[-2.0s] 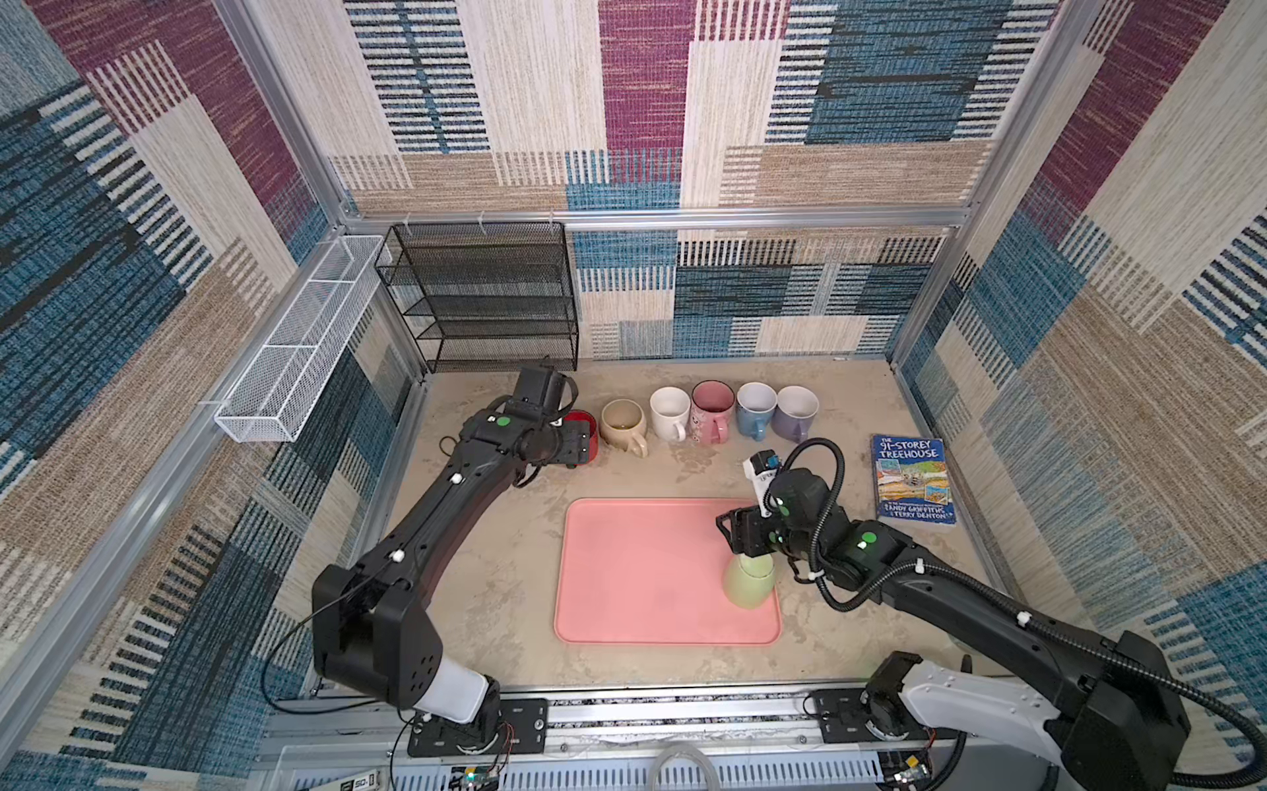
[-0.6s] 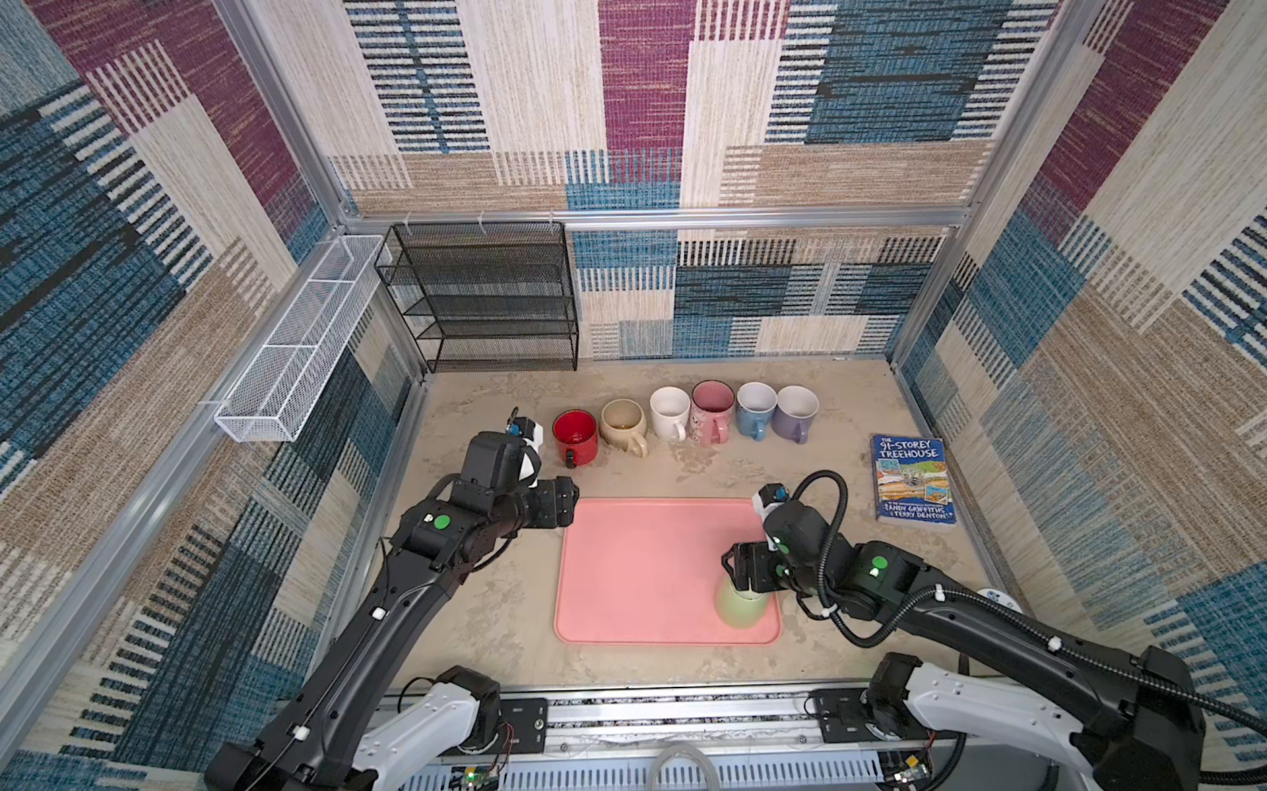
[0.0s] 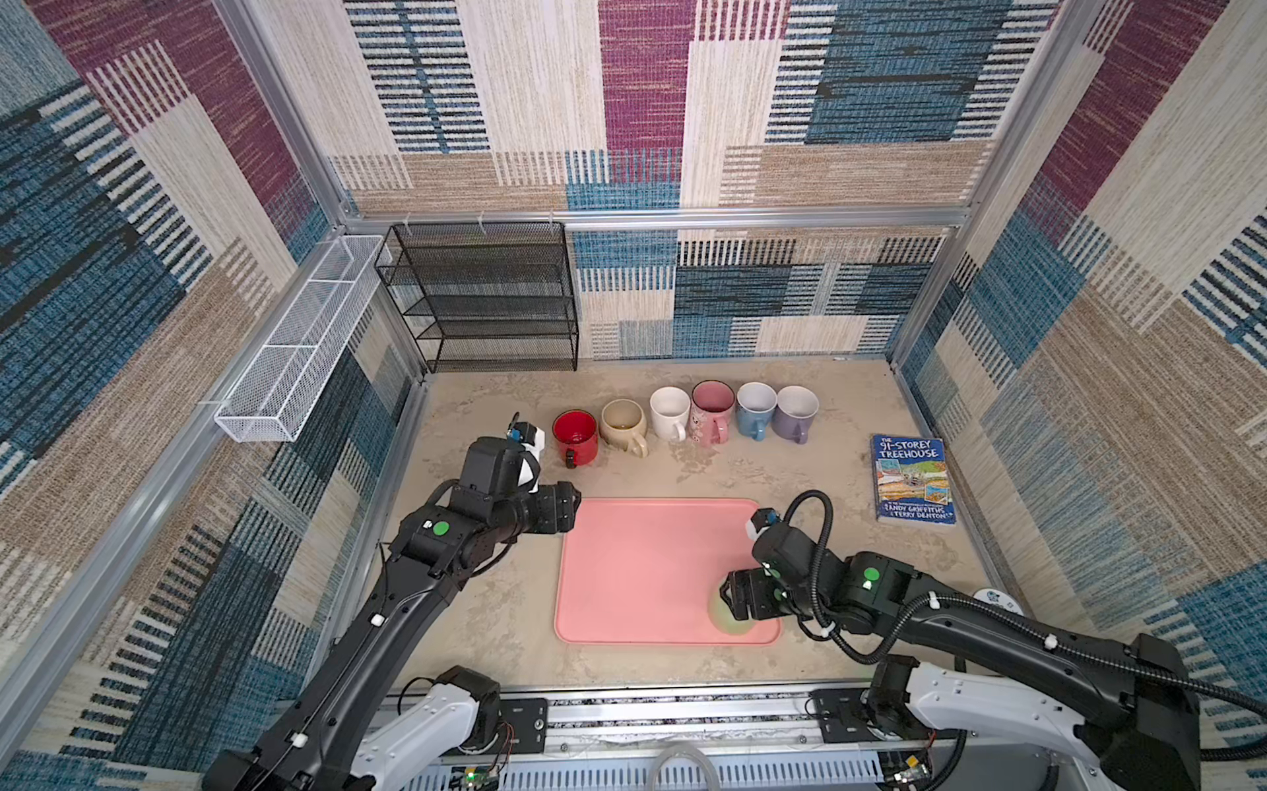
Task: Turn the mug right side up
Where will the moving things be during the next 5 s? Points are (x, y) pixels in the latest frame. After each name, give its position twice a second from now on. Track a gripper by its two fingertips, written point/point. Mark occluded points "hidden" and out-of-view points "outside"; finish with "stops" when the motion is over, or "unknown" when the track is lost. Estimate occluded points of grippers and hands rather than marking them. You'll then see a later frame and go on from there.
light green mug: (734, 603) (738, 607) (737, 607) (740, 603) (732, 597) (717, 581) (705, 577) (700, 581) stops
robot's right gripper: (723, 593)/(767, 587) (718, 599)/(761, 591) (714, 597)/(759, 586) (721, 615)/(762, 602) (711, 601)/(751, 589) (685, 579)/(728, 565) (697, 595)/(737, 576) (697, 606)/(727, 589) (701, 594)/(719, 584) stops

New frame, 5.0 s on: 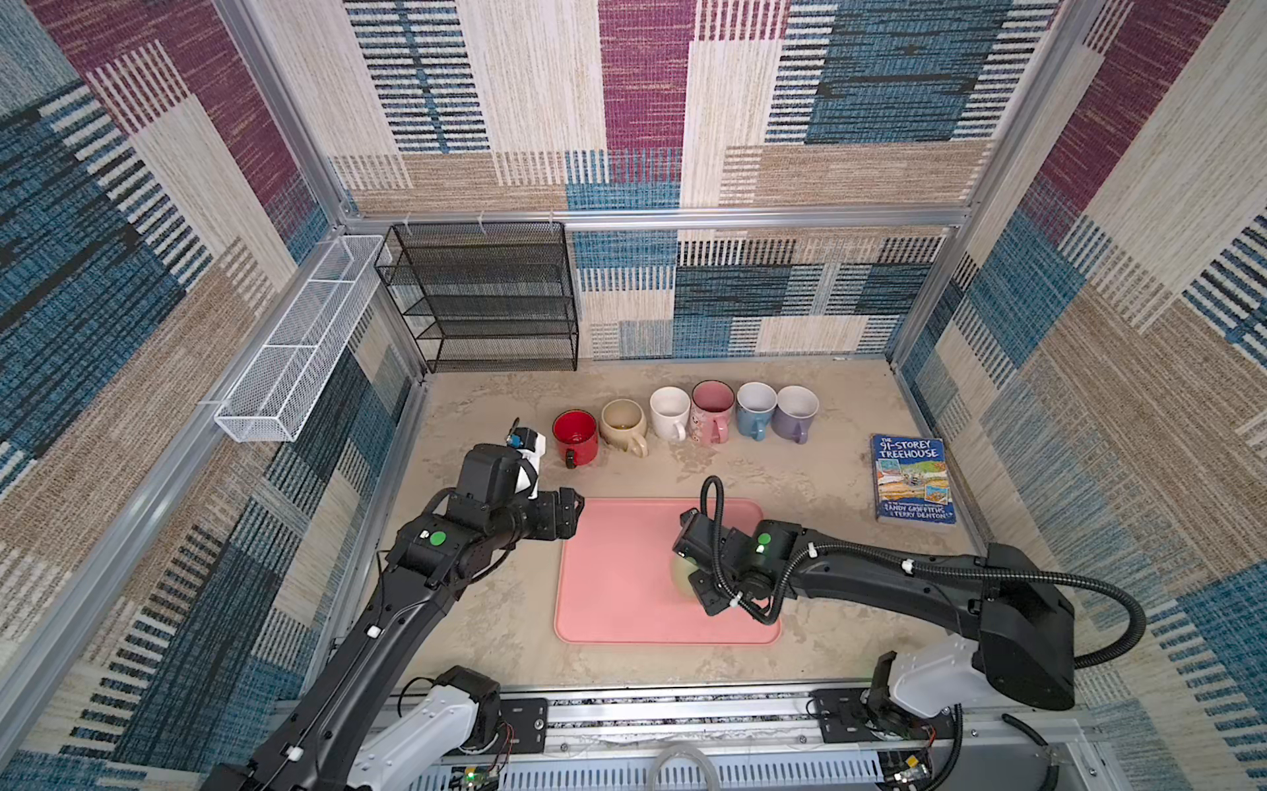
light green mug: (695, 573) (683, 538) (687, 505) (679, 478) (668, 466) (659, 461) (656, 456) (659, 460) (636, 466) (593, 465) (543, 458)
robot's left gripper: (538, 500)/(583, 502) (551, 509)/(592, 511) (593, 516)/(618, 518) (620, 511)/(630, 516) (634, 501)/(640, 507) (647, 496)/(652, 501) (653, 491)/(656, 494) (651, 491)/(654, 494) (629, 500)/(633, 501) (589, 497)/(596, 498) (535, 494)/(544, 493)
robot's right gripper: (708, 587)/(714, 584) (698, 562)/(704, 559) (701, 533)/(705, 529) (691, 506)/(694, 503) (676, 493)/(677, 490) (667, 492)/(667, 489) (665, 490)/(665, 487) (663, 490)/(663, 487) (663, 514)/(666, 495) (669, 517)/(680, 497) (678, 529)/(696, 505)

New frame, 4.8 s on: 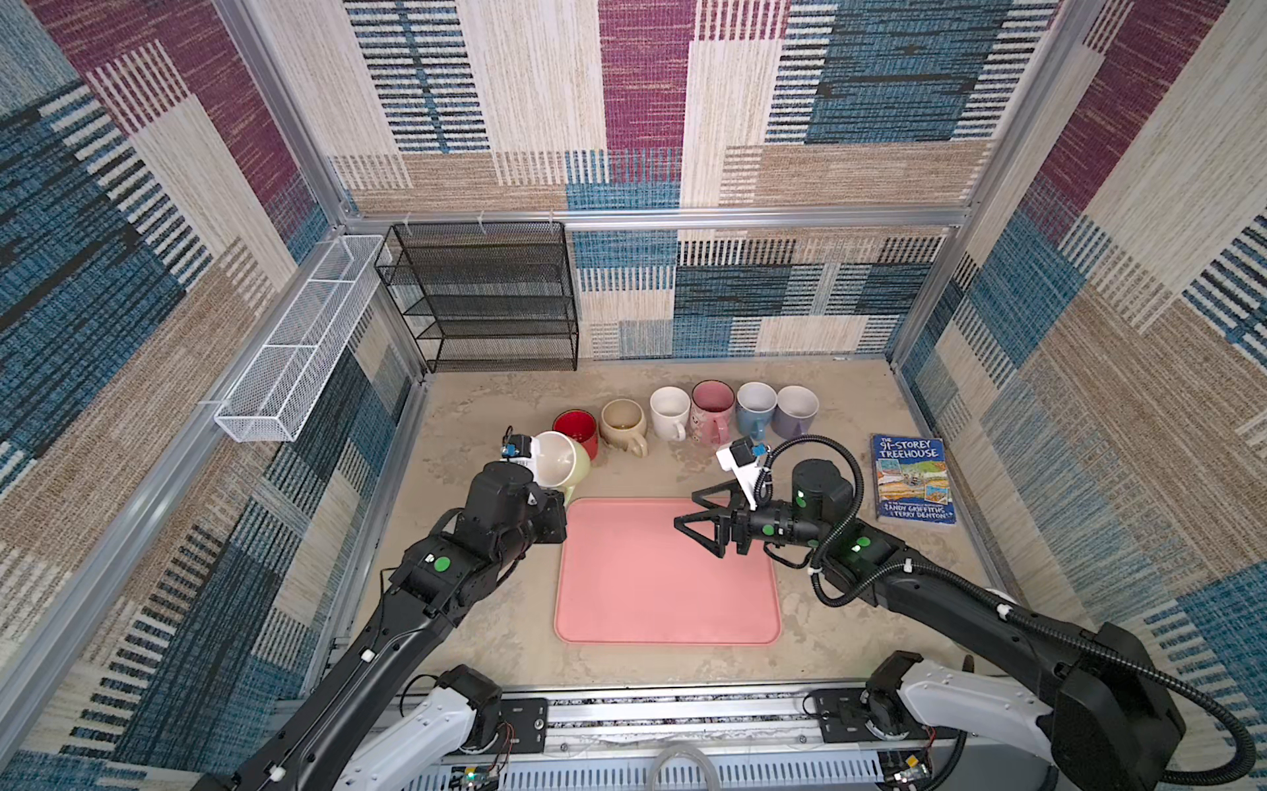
light green mug: (558, 465) (521, 449) (515, 441) (524, 436) stops
robot's left gripper: (553, 497)/(562, 496) (517, 485)/(526, 484) (511, 476)/(520, 475) (521, 460)/(529, 459) (524, 455)/(531, 454) (525, 458)/(533, 456) (527, 461)/(534, 459) (526, 459)/(535, 458) (521, 453)/(538, 451) (500, 451)/(527, 447) (467, 478)/(521, 469)
robot's right gripper: (675, 523)/(692, 498) (682, 531)/(701, 505) (682, 530)/(704, 505) (682, 528)/(706, 502) (682, 525)/(707, 499) (681, 523)/(706, 498) (681, 524)/(706, 498) (682, 524)/(707, 498) (686, 520)/(713, 495) (722, 474)/(768, 462) (769, 468)/(825, 467)

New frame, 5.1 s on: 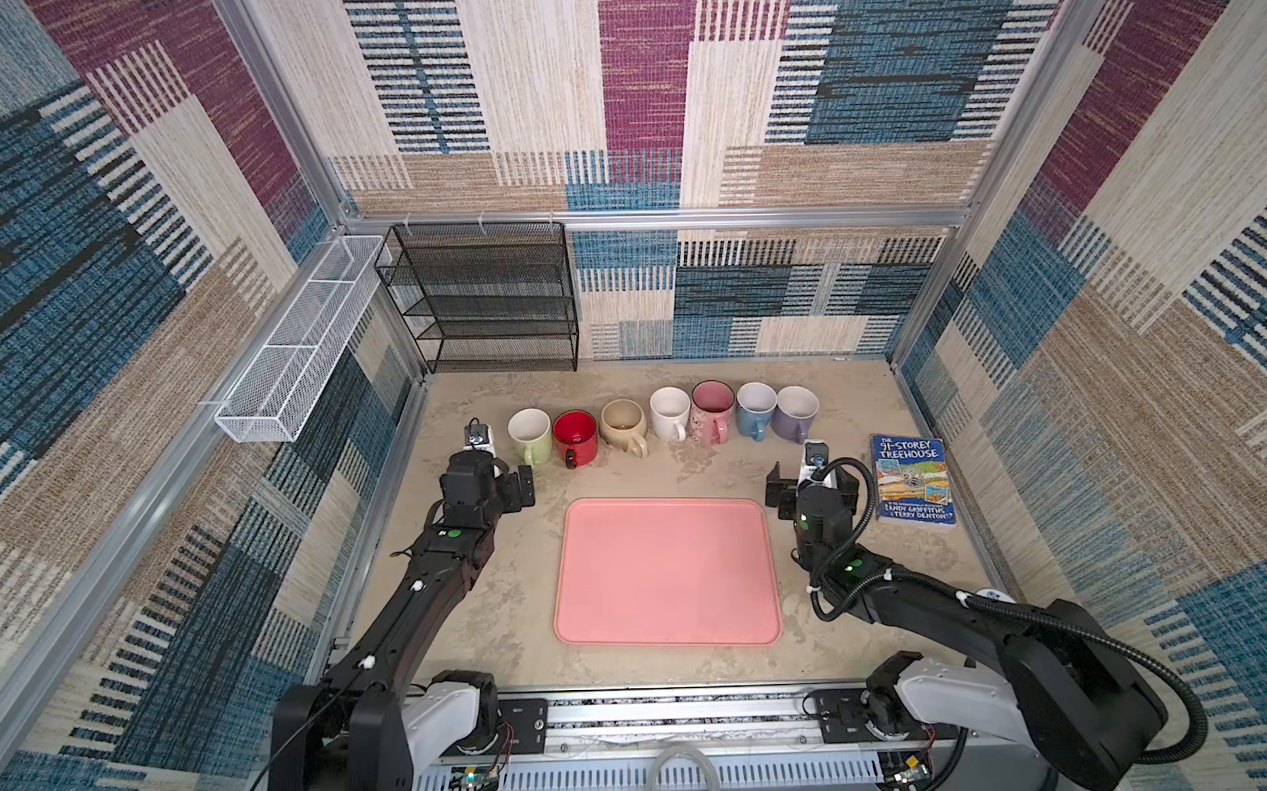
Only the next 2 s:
robot's right gripper: (780, 464)/(837, 467) (831, 465)/(885, 484) (834, 468)/(889, 481) (831, 451)/(885, 458) (823, 457)/(875, 461)

